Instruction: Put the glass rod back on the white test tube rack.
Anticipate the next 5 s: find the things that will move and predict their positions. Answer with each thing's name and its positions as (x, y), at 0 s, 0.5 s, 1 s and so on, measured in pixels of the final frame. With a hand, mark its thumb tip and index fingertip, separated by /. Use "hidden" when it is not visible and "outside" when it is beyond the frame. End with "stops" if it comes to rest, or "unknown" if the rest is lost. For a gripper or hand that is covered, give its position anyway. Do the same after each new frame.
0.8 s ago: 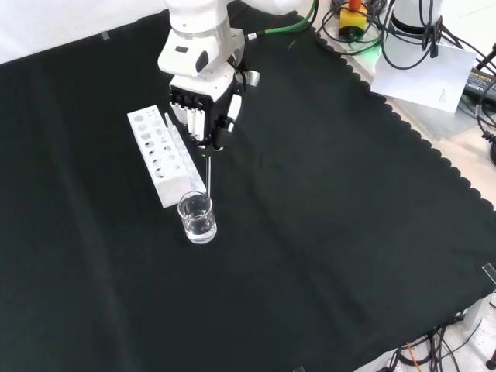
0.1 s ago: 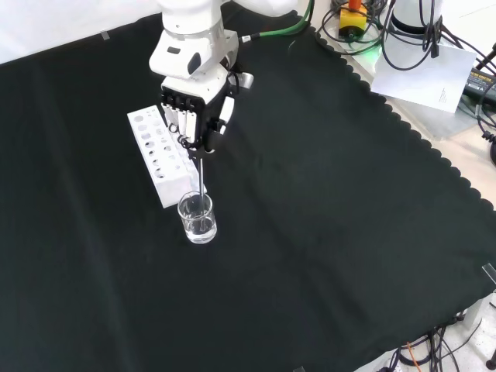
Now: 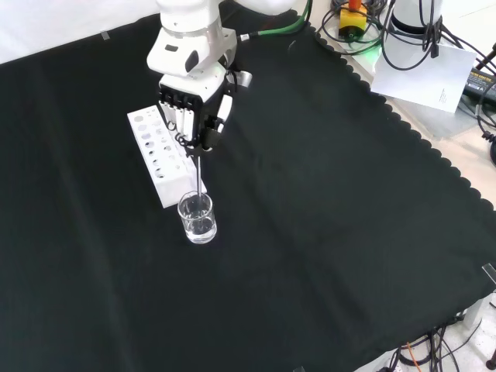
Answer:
glass rod: (199, 184) (192, 164) (186, 137) (169, 110) (151, 83) (152, 87) (156, 98) (155, 101) (153, 105) (153, 111) (153, 119)
white and black robot hand: (206, 147)/(193, 150) (200, 127)/(187, 130) (195, 92)/(181, 95) (178, 64)/(164, 65) (160, 39)/(145, 39) (160, 44)/(145, 45) (164, 56)/(149, 57) (161, 59)/(147, 61) (159, 63)/(145, 64) (157, 72)/(144, 73) (156, 84)/(143, 85)

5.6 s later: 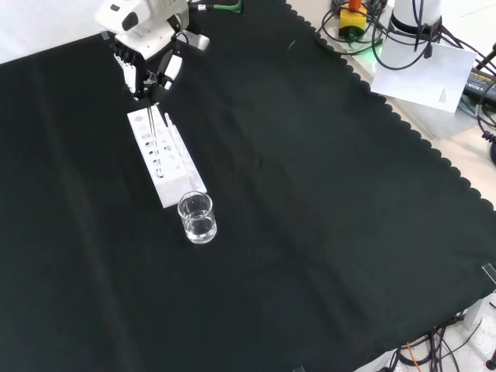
white and black robot hand: (155, 99)/(142, 100) (157, 103)/(143, 106) (159, 104)/(142, 106) (162, 103)/(127, 105) (165, 103)/(114, 105) (165, 102)/(116, 104) (167, 101)/(117, 104) (168, 100)/(119, 102) (168, 99)/(119, 101) (168, 98)/(122, 101) (165, 102)/(124, 106)

